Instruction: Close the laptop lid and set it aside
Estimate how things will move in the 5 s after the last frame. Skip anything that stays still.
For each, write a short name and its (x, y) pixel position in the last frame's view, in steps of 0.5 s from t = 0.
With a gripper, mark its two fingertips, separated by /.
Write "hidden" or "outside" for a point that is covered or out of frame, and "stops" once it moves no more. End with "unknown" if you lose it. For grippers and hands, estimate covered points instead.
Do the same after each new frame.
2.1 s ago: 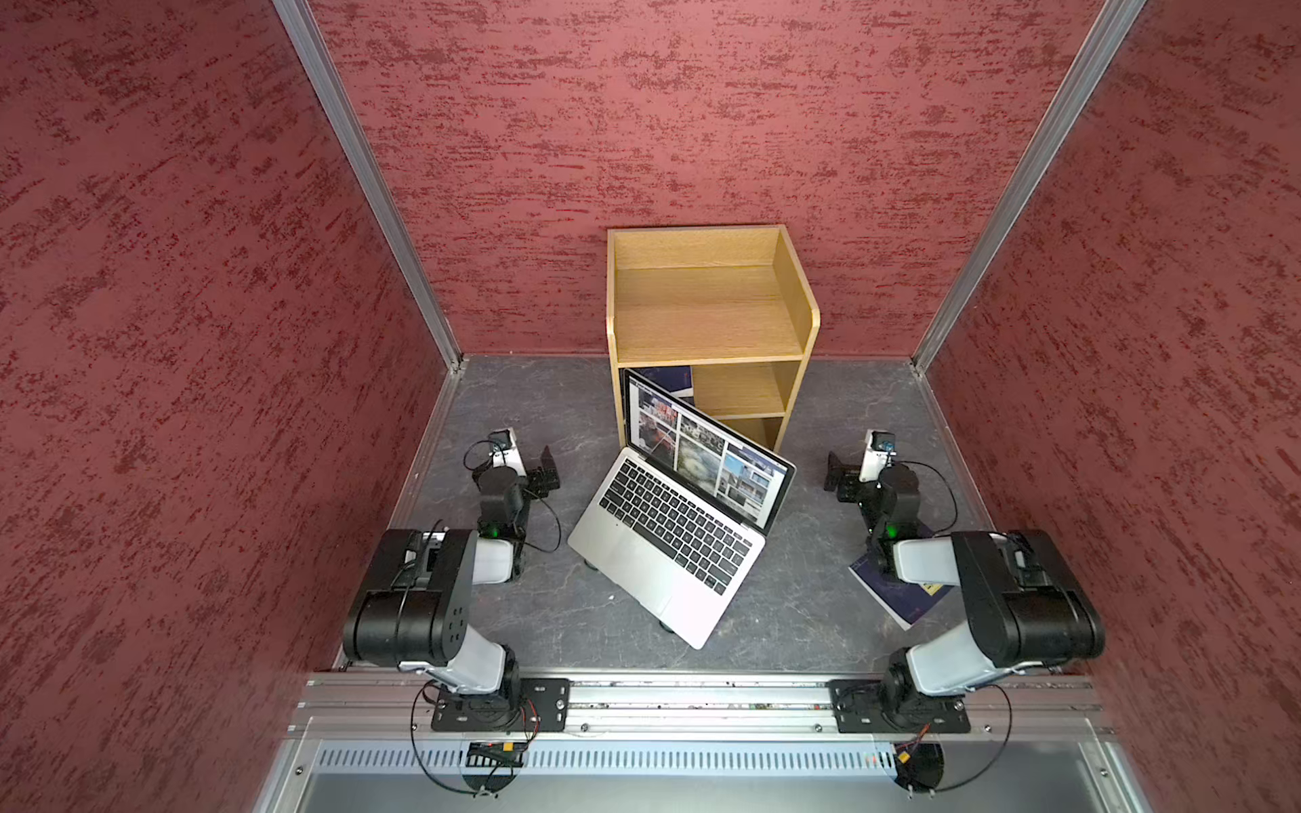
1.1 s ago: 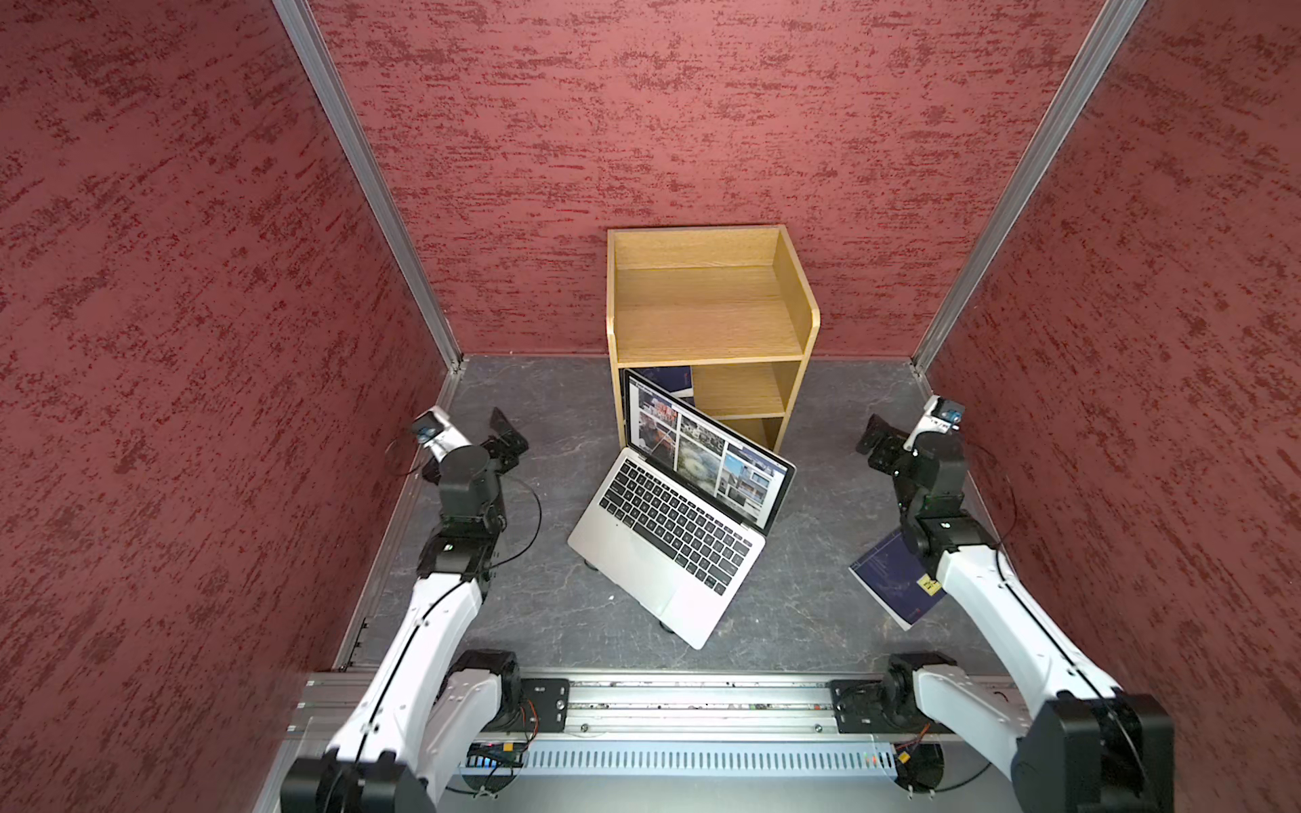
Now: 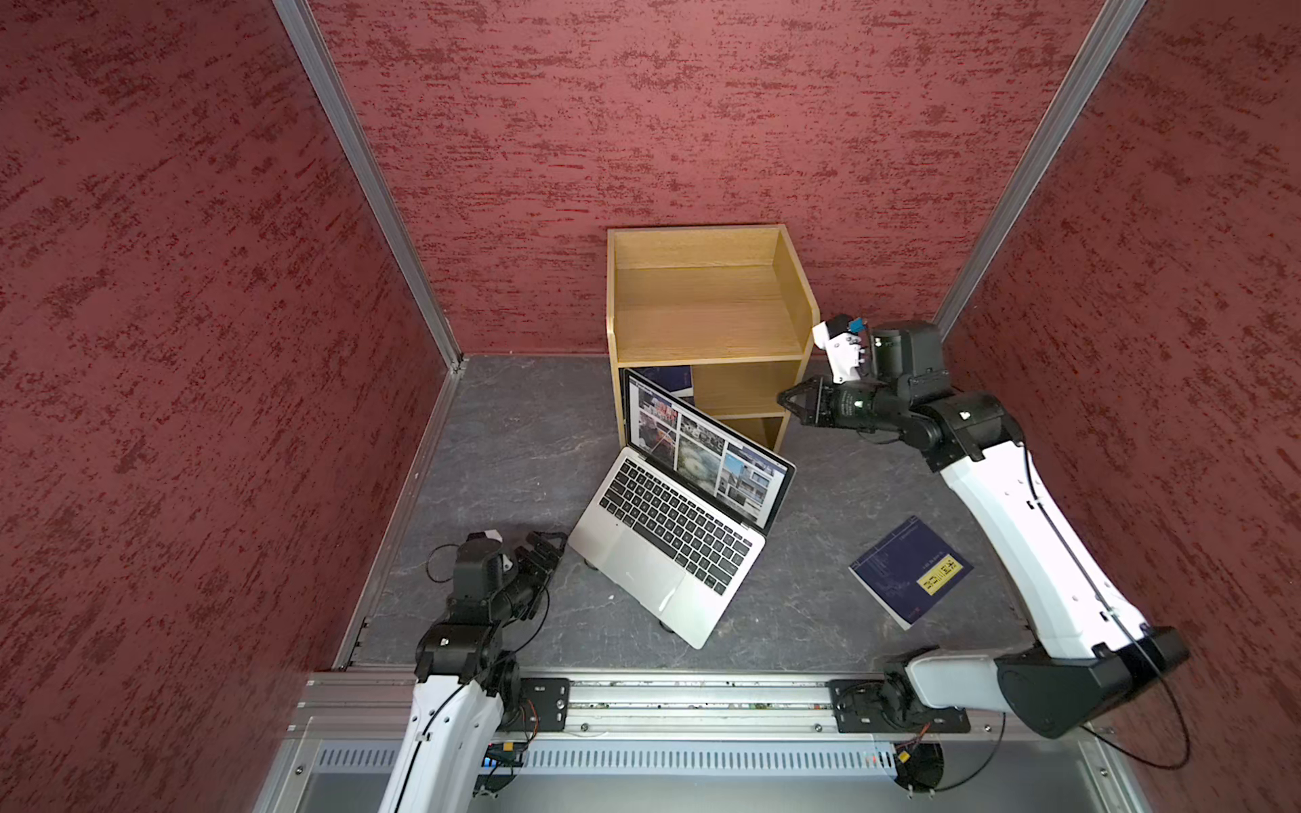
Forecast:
silver laptop: (679, 510) (677, 514) (676, 517) (671, 524) (666, 532) (661, 538) stops
robot's left gripper: (547, 577)/(566, 537) (564, 572)/(582, 540) (569, 570)/(586, 543) (573, 569)/(589, 546) (574, 569)/(590, 546) (557, 568)/(573, 544) (525, 564)/(541, 540) (545, 557)/(570, 529) (548, 531)/(577, 501) (564, 498)/(594, 479) (578, 496)/(604, 478)
robot's right gripper: (781, 397)/(782, 397) (729, 421)/(731, 421) (718, 436)/(719, 436) (699, 469)/(701, 468) (679, 497)/(680, 496) (666, 525)/(667, 525) (661, 546)/(663, 545) (671, 557)/(672, 557) (684, 556)/(686, 556) (741, 588)/(766, 579) (754, 583)/(777, 580)

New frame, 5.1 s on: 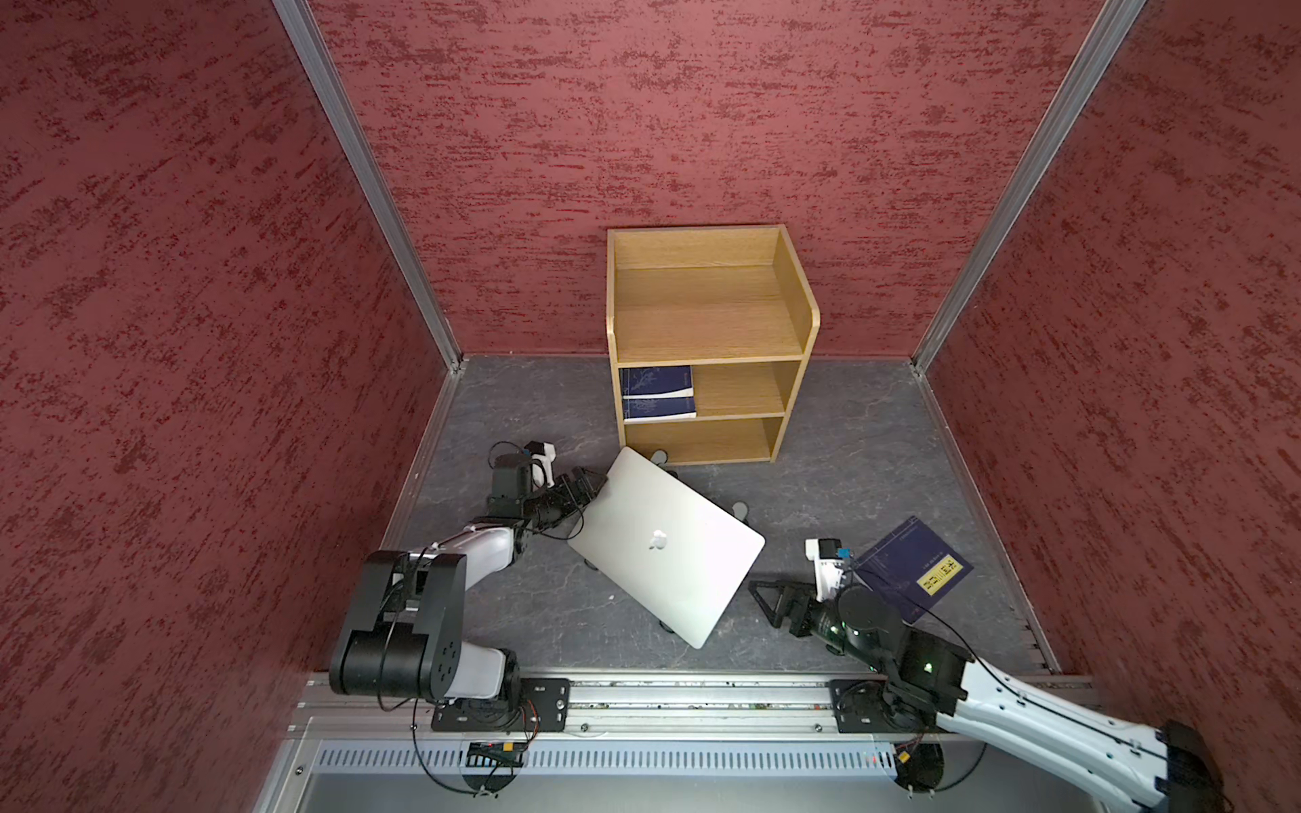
robot's left gripper: (579, 496)/(605, 477) (584, 493)/(609, 475) (583, 493)/(609, 475) (585, 492)/(610, 474) (590, 490)/(613, 473) (594, 491)/(617, 474) (595, 494)/(618, 477) (599, 491)/(618, 477) (602, 488)/(619, 477) stops
robot's right gripper: (750, 587)/(775, 587) (723, 591)/(749, 593) (736, 579)/(758, 579) (720, 583)/(743, 582) (697, 574)/(707, 573) (700, 581)/(706, 581) (702, 579)/(708, 579) (699, 574)/(705, 573) (699, 567)/(708, 566) (702, 557)/(713, 556) (700, 549)/(706, 550)

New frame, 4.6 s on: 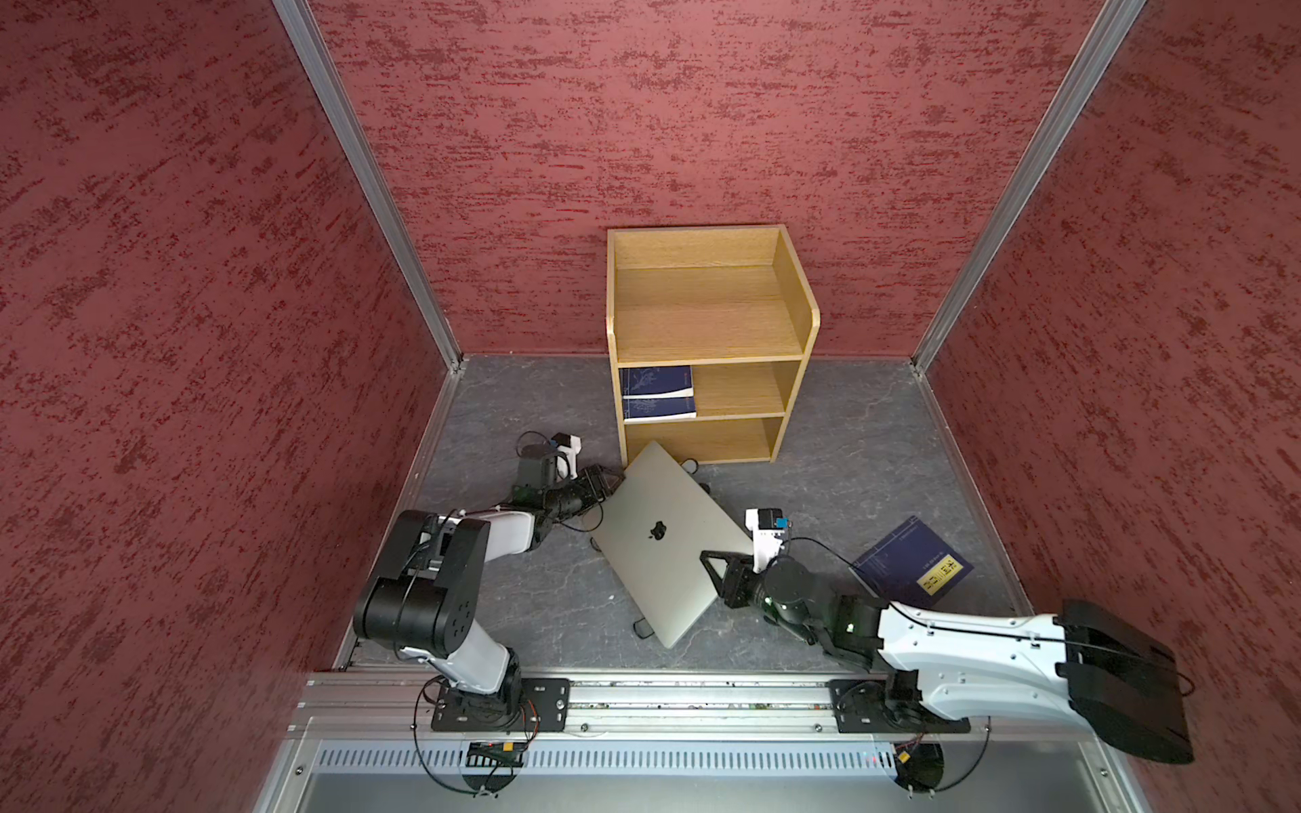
silver laptop: (671, 541) (669, 535) (674, 537) (680, 540) (682, 537) (688, 526) (704, 507) (716, 479) (729, 444) (727, 397) (727, 346)
robot's left gripper: (608, 487)/(625, 477) (605, 482)/(622, 472) (596, 477)/(615, 466) (570, 468)/(592, 455) (559, 474)/(582, 459) (543, 477)/(568, 459) (539, 480)/(563, 461) (551, 479)/(571, 461) (585, 477)/(600, 464) (650, 448)/(672, 441) (649, 424)/(672, 413)
robot's right gripper: (702, 555)/(713, 555) (700, 549)/(706, 549) (706, 549)/(711, 549) (718, 548)/(723, 548) (722, 543)/(728, 543) (732, 535)/(736, 536) (770, 524)/(771, 525) (773, 504)/(773, 506) (790, 478)/(789, 480) (779, 441)/(778, 444) (765, 388)/(765, 392)

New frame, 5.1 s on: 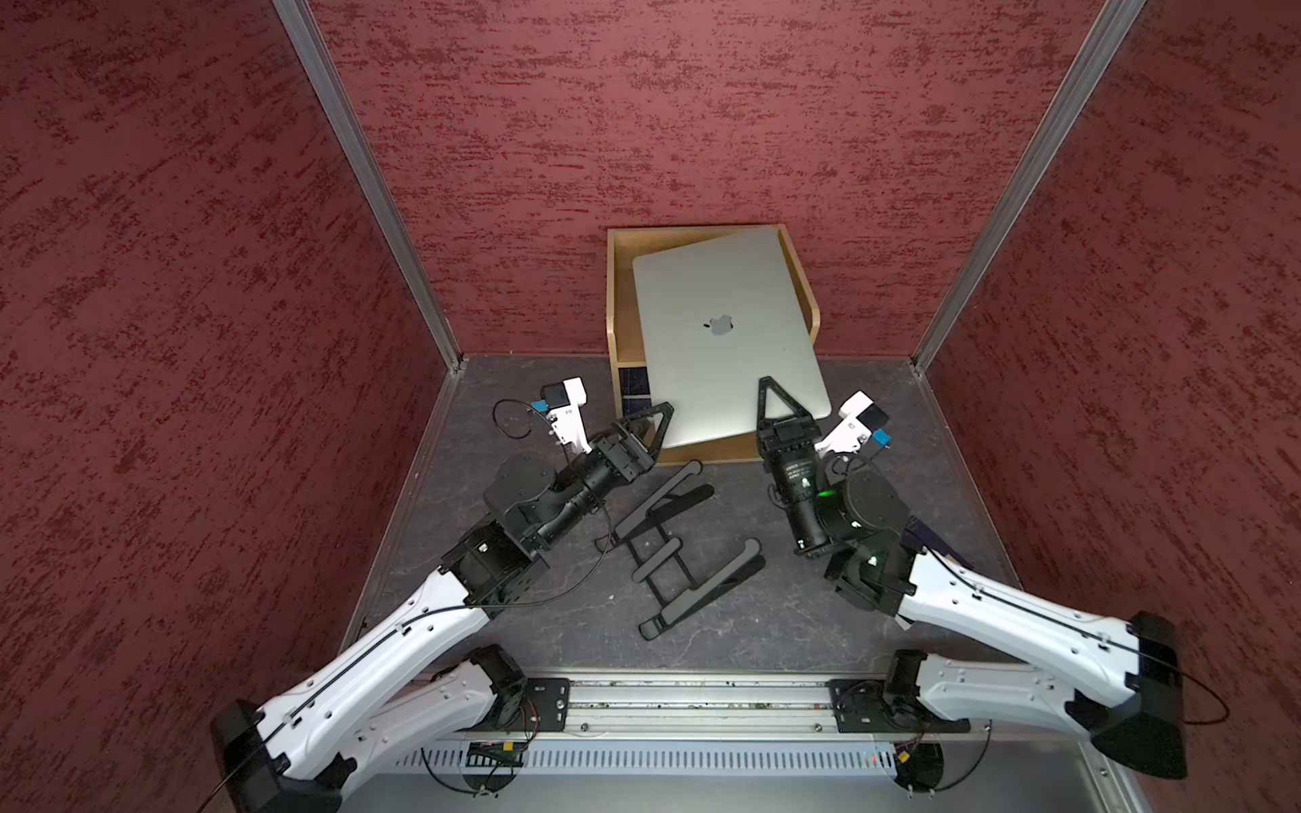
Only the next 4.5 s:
robot's left gripper: (646, 419)/(669, 407) (624, 415)/(649, 398) (603, 417)/(629, 398) (598, 418)/(625, 398) (592, 417)/(618, 396) (582, 422)/(612, 399) (549, 421)/(586, 396) (519, 421)/(560, 395) (465, 440)/(510, 409) (468, 458)/(515, 438)
robot's right gripper: (767, 379)/(767, 385) (751, 370)/(751, 377) (746, 362)/(744, 370) (750, 349)/(748, 356) (758, 334)/(752, 353) (772, 321)/(757, 365) (778, 361)/(776, 406) (833, 421)/(861, 455) (836, 428)/(895, 436) (853, 432)/(906, 441)

